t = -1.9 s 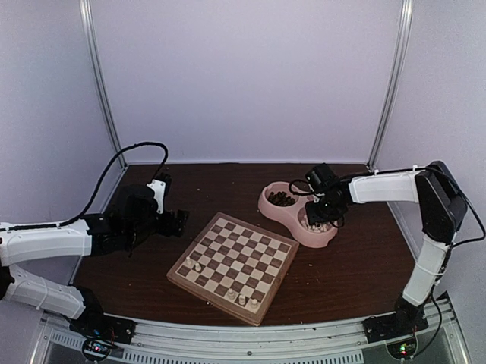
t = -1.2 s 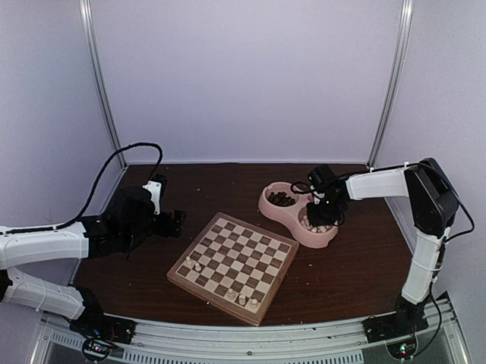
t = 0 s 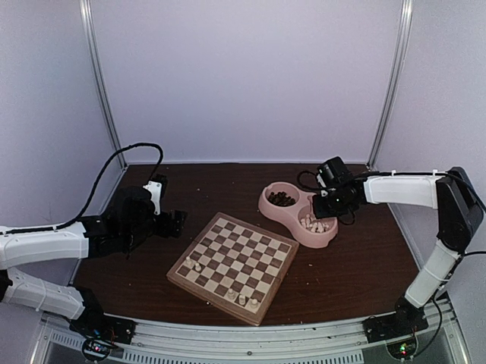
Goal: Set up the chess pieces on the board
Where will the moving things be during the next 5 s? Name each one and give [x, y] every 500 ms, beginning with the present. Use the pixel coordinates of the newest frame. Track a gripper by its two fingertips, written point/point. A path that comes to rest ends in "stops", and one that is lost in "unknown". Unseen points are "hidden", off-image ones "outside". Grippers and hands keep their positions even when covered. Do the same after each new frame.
white chess piece: [317, 224] [317, 224] hidden [314, 223] [300, 223] [262, 227] [248, 242] [241, 243] [237, 246] stops
robot's left gripper: [158, 208]/[186, 214] [158, 207]/[186, 214] [158, 207]/[186, 214] [158, 207]/[186, 214] [159, 207]/[186, 215] [165, 209]/[190, 219] [193, 222]/[208, 240] [217, 231]/[225, 240] [224, 235]/[229, 242] [227, 239]/[230, 243] [229, 240]/[231, 243]
robot's right gripper: [314, 212]/[323, 211] [315, 221]/[329, 220] [316, 228]/[321, 227] [318, 219]/[323, 219] [304, 213]/[308, 212] [269, 232]/[273, 229] [253, 247]/[256, 244] [247, 249]/[250, 246] [242, 251]/[245, 248] stops

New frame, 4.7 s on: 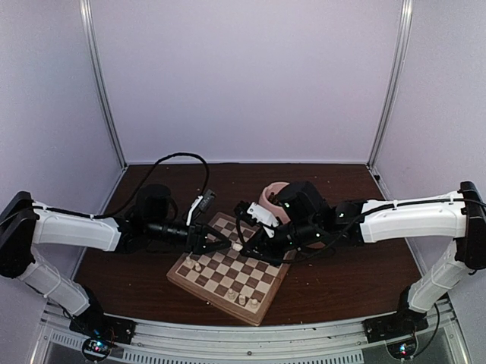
white chess piece: [236, 246] [236, 246] [237, 245] [237, 245] [230, 243] [223, 240] [216, 238] [211, 248] [208, 265] [207, 271] [208, 271]
robot's left gripper: [228, 241]/[230, 244] [229, 240]/[231, 243] [230, 240]/[232, 243] [230, 240]/[232, 243] [231, 240]/[232, 243] [231, 242]/[231, 242] [214, 229]/[215, 230] [207, 247]/[209, 249] [203, 264]/[205, 267] stops
robot's right gripper: [241, 253]/[243, 250] [242, 253]/[244, 249] [242, 252]/[244, 249] [243, 252]/[245, 248] [244, 251]/[246, 247] [244, 251]/[247, 247] [247, 246]/[250, 242] [252, 241]/[255, 238] [257, 234]/[260, 231] stops

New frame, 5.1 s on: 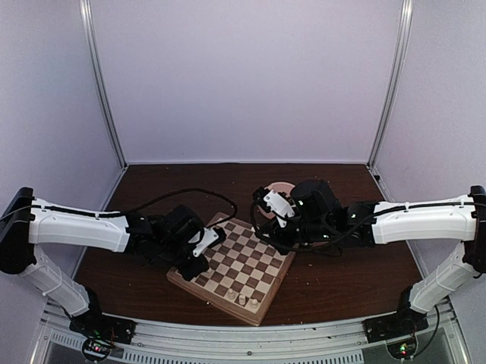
robot's right gripper: [257, 233]/[260, 230] [257, 233]/[260, 230] [257, 233]/[260, 230] [257, 233]/[260, 230] [257, 233]/[260, 230] [257, 233]/[260, 230] [257, 233]/[260, 230] [257, 233]/[260, 230] [261, 229]/[264, 225] [285, 211]/[289, 209] [297, 217]/[301, 216]

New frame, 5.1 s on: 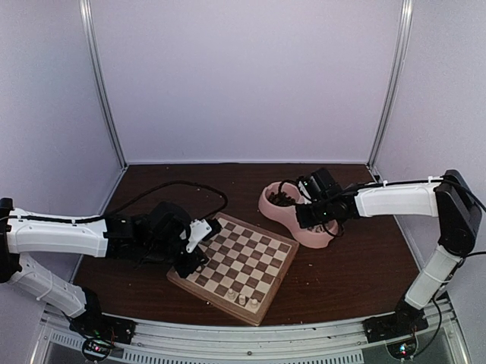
robot's left gripper: [205, 257]/[208, 261] [203, 255]/[206, 260] [200, 252]/[205, 258] [198, 250]/[204, 257] [196, 248]/[203, 256] [194, 247]/[202, 255] [194, 246]/[202, 254] [186, 241]/[195, 248] [172, 231]/[191, 244] [129, 214]/[155, 224] [111, 215]/[133, 218]
robot's right gripper: [300, 217]/[304, 216] [299, 216]/[318, 213] [303, 208]/[331, 204] [331, 198]/[362, 198] [354, 197]/[385, 201] [384, 197]/[411, 208] [426, 244]/[440, 266] [444, 264]/[452, 285] [456, 256]/[465, 281] [448, 261]/[457, 283] [452, 261]/[461, 283]

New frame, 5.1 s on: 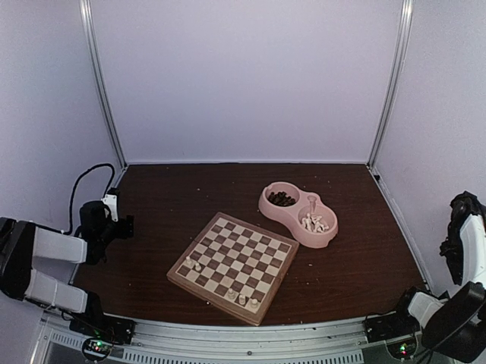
robot's right gripper: [453, 261]/[462, 283] [453, 265]/[461, 287] [455, 266]/[463, 289] [460, 263]/[471, 282] [466, 265]/[474, 290] [462, 273]/[467, 300] [464, 275]/[466, 302] [466, 282]/[461, 311] [468, 297]/[456, 324] [466, 310]/[450, 333] [462, 321]/[448, 336]

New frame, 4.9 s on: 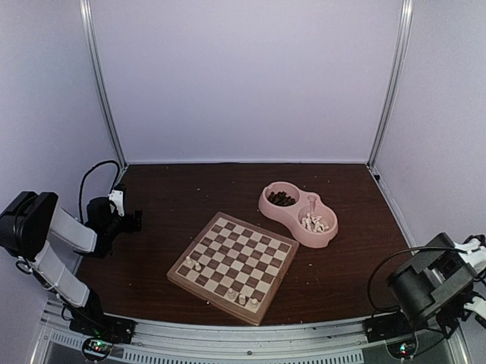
robot's right gripper: [464, 319]/[448, 337] [464, 322]/[451, 336] [461, 326]/[449, 337] [458, 329]/[452, 335] [457, 330]/[452, 334] [455, 331]/[453, 332] [458, 326]/[456, 328] [459, 306]/[457, 308] [451, 277]/[450, 279] [437, 257]/[436, 260] [423, 235]/[423, 237]

